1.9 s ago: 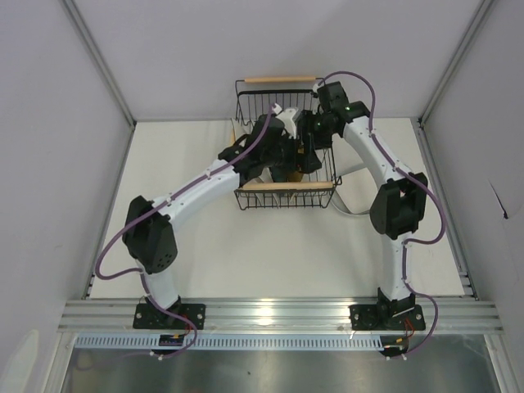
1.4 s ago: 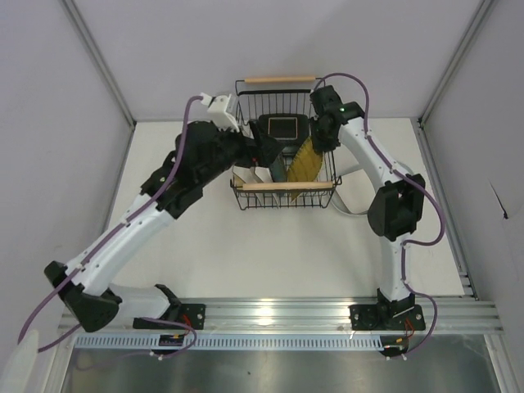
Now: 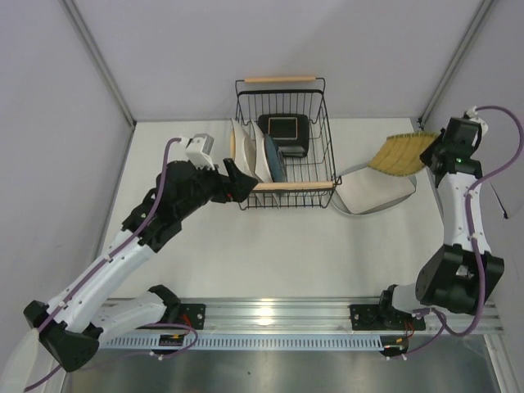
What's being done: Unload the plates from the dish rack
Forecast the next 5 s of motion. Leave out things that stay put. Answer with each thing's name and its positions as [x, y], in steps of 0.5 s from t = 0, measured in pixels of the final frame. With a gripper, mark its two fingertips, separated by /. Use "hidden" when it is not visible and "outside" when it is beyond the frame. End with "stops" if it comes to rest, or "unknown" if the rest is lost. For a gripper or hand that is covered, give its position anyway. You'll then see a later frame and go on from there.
yellow woven-pattern plate: [401, 154] [383, 157] [374, 170] [375, 173] [375, 174] [375, 174] [372, 177] [369, 185] stops
robot's left gripper: [231, 178]/[256, 179] [225, 189]/[248, 192] [223, 192]/[246, 195] [228, 192]/[249, 194] [229, 192]/[250, 194] [230, 195]/[250, 197] [231, 196]/[252, 197] [231, 196]/[253, 197] [218, 180]/[242, 176] [206, 133]/[231, 125] [209, 111]/[232, 103]
robot's right gripper: [429, 154]/[431, 155] [407, 155]/[408, 156] [393, 169]/[395, 169] [395, 173]/[407, 184] [408, 152]/[410, 154] [356, 162]/[356, 162] [353, 189]/[353, 189] [371, 190]/[371, 190] [348, 150]/[348, 150] [344, 124]/[349, 126] [339, 123]/[344, 124]

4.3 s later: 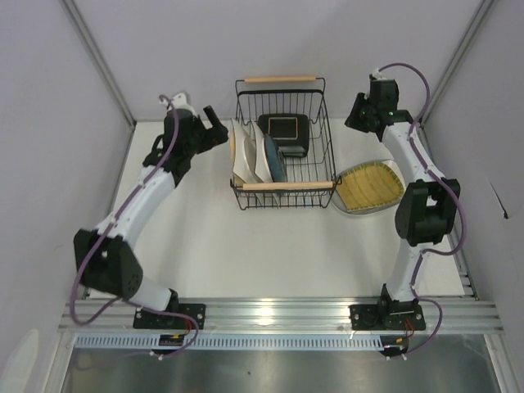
black wire dish rack: [284, 145] [284, 145] [284, 145] [282, 146] [268, 149] [241, 155] [217, 154] [199, 152] [182, 155] [177, 156] [175, 157]
round teal plate: [275, 161] [275, 161] [275, 161] [273, 162] [261, 166] [233, 172] [209, 172] [192, 169] [175, 173] [170, 174] [168, 175]
black square plate: [283, 135] [283, 135] [283, 135] [282, 136] [273, 139] [244, 144] [221, 143] [205, 140] [193, 143] [190, 145] [189, 147]
white square plate: [263, 160] [263, 160] [263, 160] [261, 160] [247, 165] [218, 171] [194, 172] [176, 169] [159, 173] [154, 174] [151, 175]
white square plate: [245, 158] [245, 158] [245, 158] [244, 159] [231, 162] [203, 170] [179, 170] [160, 168] [141, 171] [138, 173] [138, 174]
round tan plate: [236, 156] [236, 156] [236, 156] [236, 160] [225, 164] [197, 172] [174, 174] [156, 172] [136, 174] [133, 175] [131, 175]
robot's left gripper: [201, 140]/[226, 130] [205, 123]/[228, 114] [220, 109]/[241, 104] [234, 127]/[251, 126] [231, 130]/[231, 130] [205, 139]/[205, 139] [167, 143]/[167, 143] [158, 137]/[159, 137] [127, 152]/[146, 137] [124, 163]/[142, 146] [113, 166]/[130, 146]
robot's right gripper: [346, 124]/[351, 126] [340, 125]/[346, 127] [332, 126]/[338, 127] [328, 128]/[333, 129] [317, 145]/[319, 145] [295, 142]/[297, 142] [258, 150]/[259, 150] [247, 153]/[248, 153] [229, 164]/[230, 164] [224, 174]/[224, 174] [223, 176]/[223, 176]

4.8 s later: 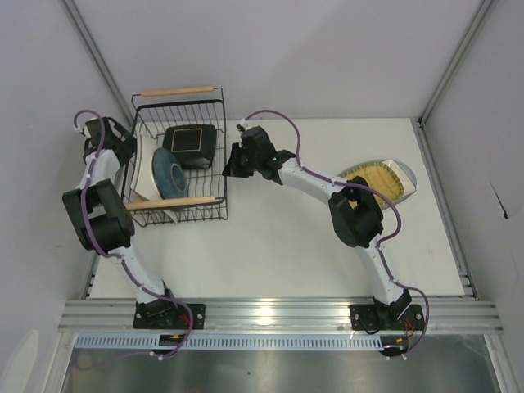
black wire dish rack: [175, 157] [174, 157] [173, 158] [173, 160] [173, 160] [173, 160] [168, 161] [161, 164] stops
round teal plate: [169, 174] [168, 175] [167, 176] [166, 178] [167, 178] [167, 179] [160, 179] [149, 181] stops
black square plate: [189, 147] [189, 147] [188, 148] [186, 149] [186, 149] [186, 149] [183, 150] [178, 153] stops
white square plate: [151, 175] [150, 176] [149, 176] [149, 179] [149, 179] [150, 179] [143, 180] [131, 181] stops
white square plate: [138, 174] [136, 174] [133, 174] [129, 178] [127, 179] [128, 179] [122, 178] [111, 178] stops
round tan plate: [133, 175] [129, 174] [125, 174] [124, 177] [123, 178] [124, 179] [118, 179] [107, 182] hidden hidden hidden
robot's left gripper: [119, 167]/[137, 149] [110, 180]/[121, 156] [113, 184]/[112, 159] [104, 200]/[100, 173] [110, 217]/[105, 191] [147, 210]/[153, 188] [162, 206]/[173, 188] [166, 194]/[179, 181] [174, 172]/[189, 163] [190, 162]/[210, 157] [141, 163]/[170, 150]
robot's right gripper: [224, 176]/[224, 176] [222, 178]/[222, 178] [221, 179]/[222, 179] [221, 180]/[222, 180] [221, 180]/[222, 180] [223, 180]/[223, 180] [216, 183]/[216, 183] [208, 191]/[211, 191] [262, 197]/[284, 198] [294, 174]/[316, 173] [317, 176]/[336, 177]

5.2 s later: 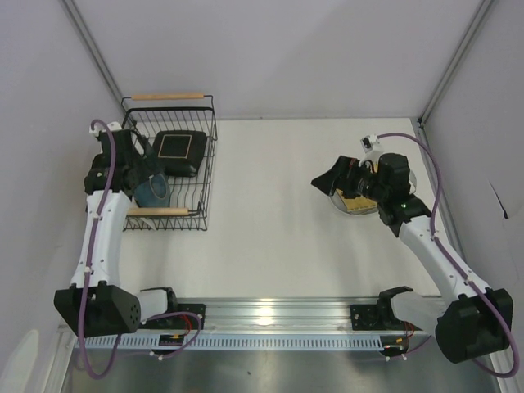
round teal plate: [149, 181] [149, 181] [149, 181] [149, 181] [150, 180] [152, 178] [162, 178] [169, 179] [168, 178] [161, 168] [204, 123]
white square plate: [131, 181] [131, 181] [131, 181] [131, 181] [131, 181] [131, 181] [139, 184] [147, 186] stops
white square plate: [111, 178] [111, 178] [111, 178] [111, 178] [111, 178] [111, 178] [115, 182] [122, 188] stops
robot's left gripper: [127, 182]/[155, 167] [127, 185]/[155, 171] [127, 188]/[155, 174] [129, 187]/[157, 174] [131, 188]/[159, 175] [136, 188]/[163, 175] [149, 188]/[163, 181] [173, 179]/[175, 178] [170, 179]/[172, 178] [162, 164]/[164, 163] [206, 124]/[208, 124]
robot's right gripper: [313, 181]/[332, 182] [307, 192]/[325, 194] [306, 194]/[324, 197] [299, 197]/[317, 200] [284, 195]/[301, 196] [254, 175]/[270, 175] [251, 183]/[266, 183] [256, 186]/[273, 185] [263, 183]/[281, 182] [267, 181]/[287, 181] [314, 156]/[335, 161]

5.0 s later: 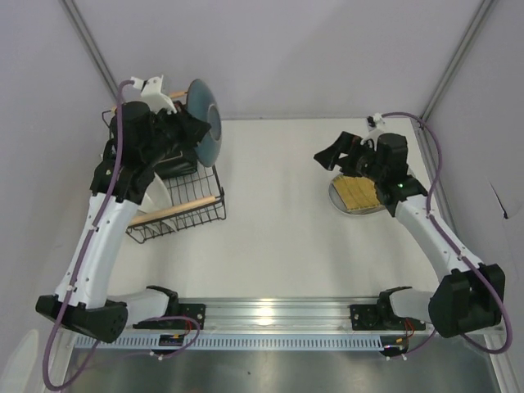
yellow woven-pattern plate: [368, 186] [368, 186] [368, 186] [368, 186] [367, 185] [366, 178] [365, 164] [365, 157] stops
round teal plate: [204, 123] hidden hidden [299, 232] [301, 234] [308, 233] [325, 228] [335, 226] [340, 227] stops
grey oval platter: [373, 188] [373, 188] [373, 188] [373, 188] [372, 187] [372, 180] [371, 167] [371, 160] stops
white rectangular plate: [374, 187] [374, 187] [374, 187] [374, 187] [374, 186] [373, 179] [372, 166] [372, 159] stops
robot's left gripper: [206, 124]/[208, 124] [273, 169]/[275, 171] [288, 214]/[290, 215] [303, 242]/[305, 244] [307, 250]/[308, 252] [310, 249]/[311, 251] [326, 246]/[326, 247] [346, 244]/[346, 245] [336, 238]/[342, 252] [321, 238]/[335, 262] [282, 239]/[303, 261]
robot's right gripper: [315, 156]/[335, 161] [359, 160]/[378, 172] [395, 206]/[395, 206] [384, 236]/[384, 236] [371, 228]/[371, 228] [366, 207]/[366, 207] [371, 191]/[371, 191] [376, 183]/[376, 183] [371, 184]/[371, 184] [370, 184]/[370, 184] [350, 186]/[354, 191]

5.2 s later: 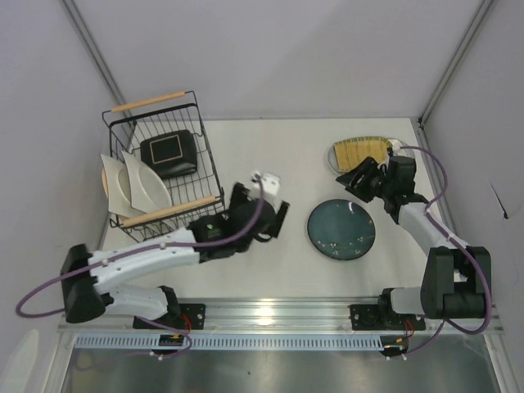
white square plate: [147, 186] [147, 186] [147, 186] [150, 185] [153, 184] [167, 179] [188, 176] [194, 179] stops
robot's left gripper: [248, 203]/[278, 215] [129, 171]/[162, 158] [122, 184]/[152, 170] [140, 190]/[150, 185] [144, 187]/[154, 181] [133, 159]/[144, 153] [167, 125]/[167, 125] [190, 133]/[190, 133] [206, 155]/[229, 160] [195, 163]/[212, 168] [204, 177]/[204, 177]
robot's right gripper: [337, 179]/[346, 187] [310, 187]/[328, 196] [308, 192]/[326, 200] [308, 198]/[326, 205] [308, 199]/[326, 206] [310, 198]/[328, 206] [343, 173]/[360, 184] [344, 173]/[360, 185] [336, 177]/[353, 188] [336, 179]/[353, 190] [337, 181]/[353, 193]

